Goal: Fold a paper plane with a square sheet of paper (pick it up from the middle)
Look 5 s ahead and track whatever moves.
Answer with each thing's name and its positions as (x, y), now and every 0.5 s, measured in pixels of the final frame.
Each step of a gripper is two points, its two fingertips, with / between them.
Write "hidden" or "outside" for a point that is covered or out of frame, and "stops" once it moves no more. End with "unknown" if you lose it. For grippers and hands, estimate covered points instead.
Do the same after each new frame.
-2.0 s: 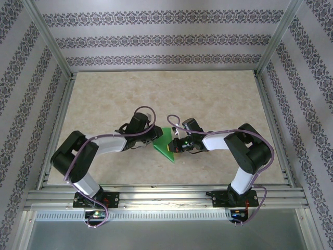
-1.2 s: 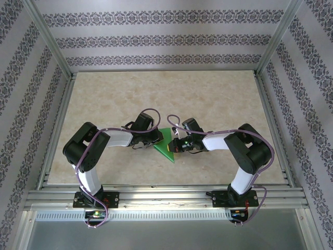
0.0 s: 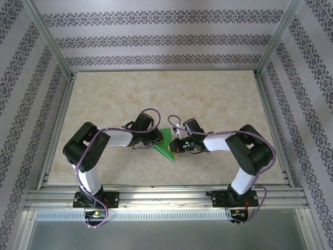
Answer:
robot's left gripper: (161, 140)/(163, 139) (162, 139)/(164, 138) (162, 135)/(163, 134) (164, 149)/(164, 148) stops
robot's right gripper: (169, 149)/(169, 149) (169, 149)/(169, 149) (169, 149)/(169, 149) (169, 149)/(169, 149) (168, 149)/(169, 149) (168, 145)/(171, 145) (164, 155)/(164, 155) (165, 157)/(165, 157) (168, 159)/(168, 159) (173, 162)/(174, 162) (170, 154)/(170, 154)

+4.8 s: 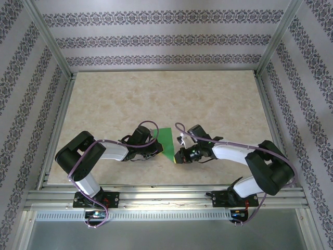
robot's left gripper: (163, 150)/(163, 150) (163, 150)/(163, 150) (161, 149)/(161, 149) (153, 145)/(153, 145) (147, 140)/(148, 140) (160, 147)/(160, 147) (159, 147)/(160, 147) (159, 147)/(159, 147) (159, 147)/(159, 147) (159, 147)/(159, 146) (161, 144)/(162, 144)
robot's right gripper: (174, 161)/(175, 161) (166, 153)/(167, 153) (167, 155)/(167, 155) (167, 155)/(167, 155) (167, 155)/(167, 155) (167, 155)/(167, 155) (163, 154)/(163, 154) (165, 156)/(165, 156) (175, 163)/(175, 163) (170, 156)/(170, 156) (171, 157)/(171, 157)

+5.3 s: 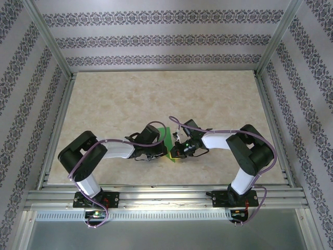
robot's left gripper: (166, 153)/(167, 153) (161, 151)/(162, 151) (152, 148)/(153, 147) (150, 145)/(152, 144) (149, 144)/(153, 143) (148, 145)/(153, 143) (146, 145)/(153, 141) (149, 145)/(155, 141) (151, 144)/(157, 139) (153, 141)/(158, 137) (155, 139)/(157, 137)
robot's right gripper: (171, 157)/(171, 157) (170, 157)/(170, 157) (170, 156)/(170, 156) (171, 152)/(173, 152) (170, 146)/(173, 146) (169, 144)/(170, 144) (169, 143)/(169, 143) (169, 141)/(169, 142) (170, 140)/(170, 140) (171, 141)/(171, 141) (172, 141)/(172, 141)

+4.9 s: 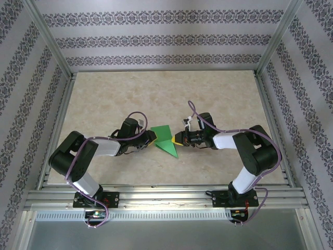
green folded paper: (164, 140) (161, 139) (158, 138) (154, 138) stops
robot's left gripper: (154, 139)/(157, 137) (156, 137)/(157, 137) (151, 133)/(151, 132) (149, 136)/(150, 136) (149, 135)/(149, 135) (148, 137)/(148, 136) (148, 136)/(148, 136) (148, 137)/(148, 136) stops
robot's right gripper: (172, 140)/(172, 140) (174, 143)/(175, 144) (169, 148)/(175, 144) (164, 152)/(168, 146) (161, 149)/(164, 144) (162, 147)/(164, 145) (164, 148)/(165, 147) stops

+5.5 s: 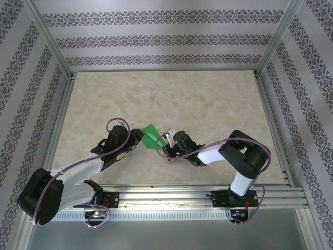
green folded paper: (152, 138) (150, 137) (152, 140) (153, 142) (153, 142) (152, 142) (152, 142) (151, 144) (147, 143) stops
robot's left gripper: (139, 138)/(143, 133) (143, 139)/(146, 136) (143, 139)/(151, 131) (145, 137)/(151, 130) (147, 136)/(148, 135) (147, 135)/(148, 135) (147, 135)/(148, 135) (144, 135)/(146, 131) (137, 137)/(140, 133) (141, 139)/(142, 137) (144, 139)/(144, 138)
robot's right gripper: (163, 147)/(163, 147) (159, 145)/(159, 145) (161, 147)/(161, 147) (162, 150)/(162, 150) (164, 150)/(165, 149) (164, 152)/(166, 149) (165, 151)/(166, 149) (163, 151)/(163, 151) (159, 150)/(159, 150) (154, 150)/(154, 150) (154, 151)/(155, 151)

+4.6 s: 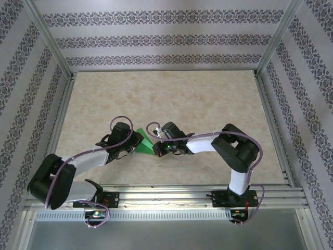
green folded paper: (144, 143) (146, 144) (150, 144) (150, 144) stops
robot's left gripper: (142, 139)/(143, 138) (145, 138)/(146, 138) (148, 135)/(149, 134) (148, 136)/(149, 135) (149, 138)/(150, 137) (151, 138)/(152, 137) (151, 140)/(152, 138) (147, 138)/(149, 136) (149, 140)/(151, 138) (151, 140)/(153, 138) (152, 140)/(153, 139)
robot's right gripper: (154, 150)/(154, 150) (155, 151)/(155, 151) (159, 152)/(159, 152) stops

